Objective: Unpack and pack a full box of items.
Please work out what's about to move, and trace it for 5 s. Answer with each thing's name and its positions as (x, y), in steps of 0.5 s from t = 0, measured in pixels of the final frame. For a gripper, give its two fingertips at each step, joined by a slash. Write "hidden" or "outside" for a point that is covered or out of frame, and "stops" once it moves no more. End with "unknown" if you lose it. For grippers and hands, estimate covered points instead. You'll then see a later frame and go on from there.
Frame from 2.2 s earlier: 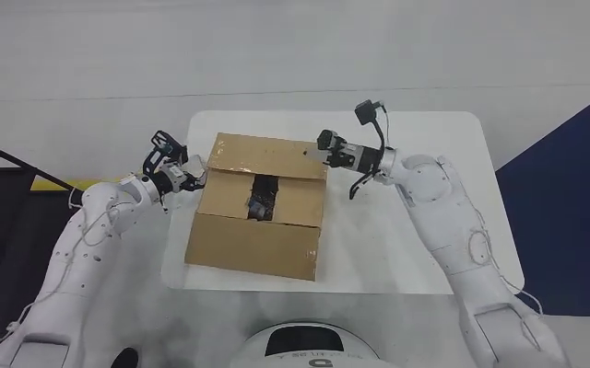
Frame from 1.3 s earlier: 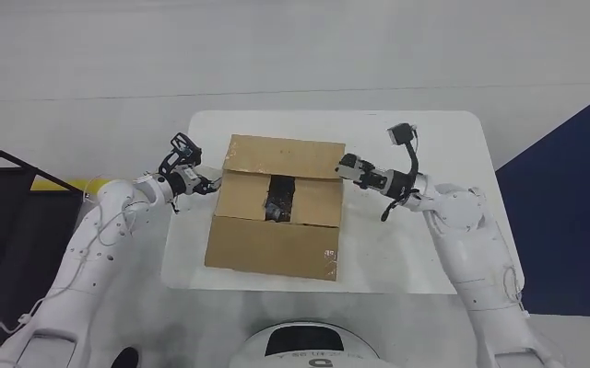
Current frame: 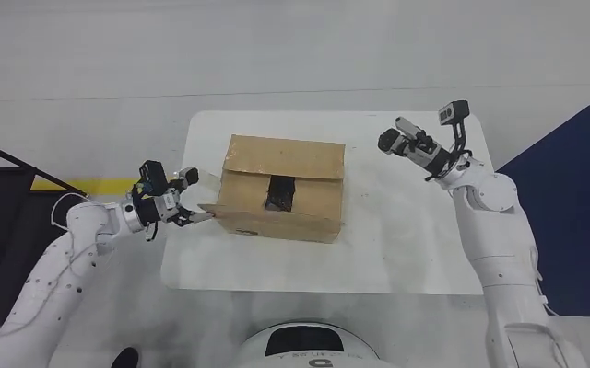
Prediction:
clear packing tape strip: (206, 179) (208, 180) (204, 178) (204, 179) (204, 177) (209, 178) (218, 171) (219, 161) (214, 153) (216, 162) (217, 170)
robot's left gripper: (196, 168)/(214, 216) (207, 152)/(230, 191) (183, 148)/(209, 183) (192, 161)/(219, 198) (184, 147)/(217, 182) (205, 158)/(235, 196) (204, 144)/(239, 176) (190, 148)/(228, 174) (173, 137)/(217, 159) (179, 120)/(224, 148) (189, 152)/(229, 178)
robot's right gripper: (400, 120)/(381, 135) (376, 155)/(358, 162) (324, 163)/(332, 176) stops

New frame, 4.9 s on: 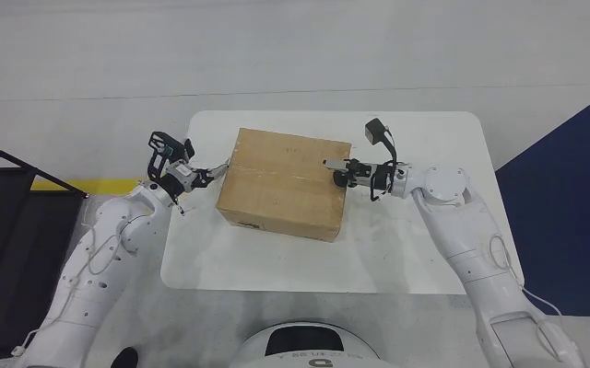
clear packing tape strip: (218, 170) (217, 171) (216, 172) (215, 171) (216, 169) (210, 169) (215, 169) (212, 142) (224, 143) (237, 144) (273, 142)
robot's left gripper: (188, 141)/(229, 167) (191, 157)/(232, 183) (169, 156)/(211, 177) (184, 153)/(227, 170) (165, 134)/(214, 147) (185, 153)/(229, 173) (194, 154)/(236, 175) (186, 143)/(230, 160) (176, 125)/(224, 143) (202, 102)/(251, 139) (245, 94)/(290, 139)

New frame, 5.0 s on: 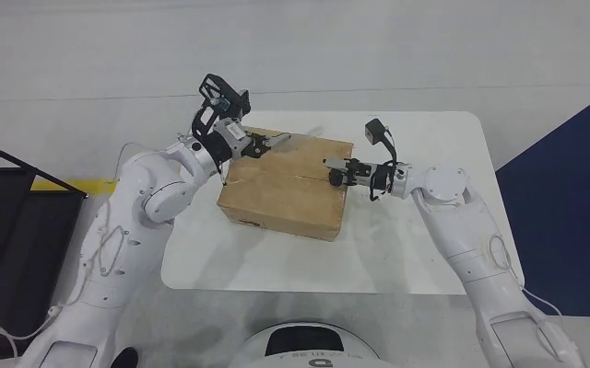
clear packing tape strip: (273, 142) (270, 155) (266, 168) stops
robot's left gripper: (245, 94)/(290, 139) (240, 72)/(279, 99) (171, 98)/(210, 111) (161, 107)/(204, 112) (192, 120)/(236, 128) (190, 137)/(231, 149) (200, 138)/(242, 151) (207, 126)/(249, 140) (191, 146)/(236, 152) (185, 155)/(229, 155) (189, 147)/(235, 151)

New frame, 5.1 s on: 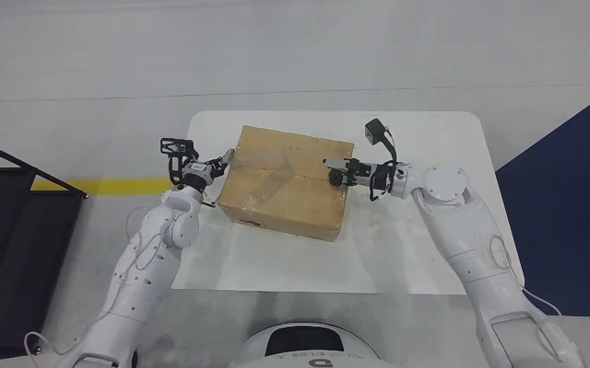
clear packing tape strip: (268, 171) (270, 172) (272, 174) (272, 174) (272, 174) (273, 174) (276, 174) (279, 174) (279, 175) (285, 171) (295, 164)
robot's left gripper: (190, 146)/(236, 151) (189, 138)/(237, 148) (198, 136)/(244, 152) stops
robot's right gripper: (324, 162)/(332, 175) (324, 162)/(332, 175) (324, 162)/(332, 175) (324, 162)/(332, 175) (328, 149)/(345, 152) (278, 174)/(329, 154) (277, 173)/(329, 154) (301, 167)/(358, 162) (276, 183)/(329, 166) (276, 167)/(329, 156) (320, 152)/(377, 162)

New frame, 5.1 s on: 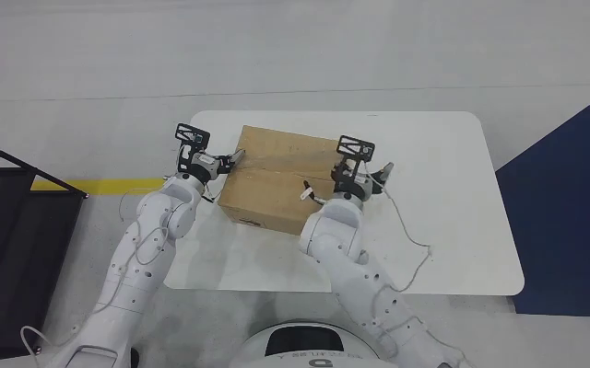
robot's right gripper: (335, 152)/(392, 168) (381, 153)/(429, 189) (347, 161)/(370, 178) (358, 170)/(358, 171) (362, 171)/(363, 171) (364, 174)/(364, 174) (360, 178)/(360, 178) (361, 182)/(362, 182) (374, 175)/(391, 194) (390, 148)/(403, 176) (364, 141)/(376, 166)

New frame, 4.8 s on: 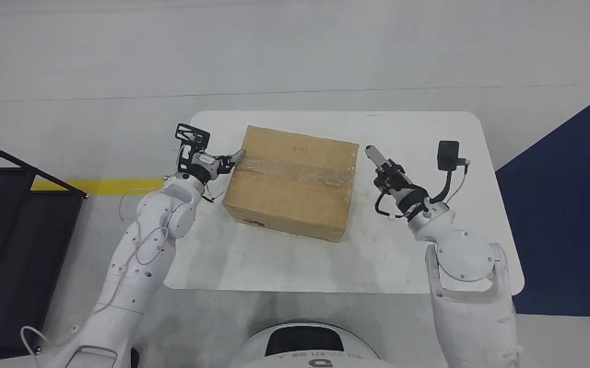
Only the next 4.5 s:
robot's right gripper: (367, 146)/(382, 171) (258, 147)/(290, 162) (216, 137)/(250, 159) (223, 141)/(257, 165) (241, 137)/(270, 165) (228, 128)/(256, 157) (254, 131)/(275, 163) (302, 131)/(313, 166) (339, 137)/(344, 172) (379, 144)/(370, 180)

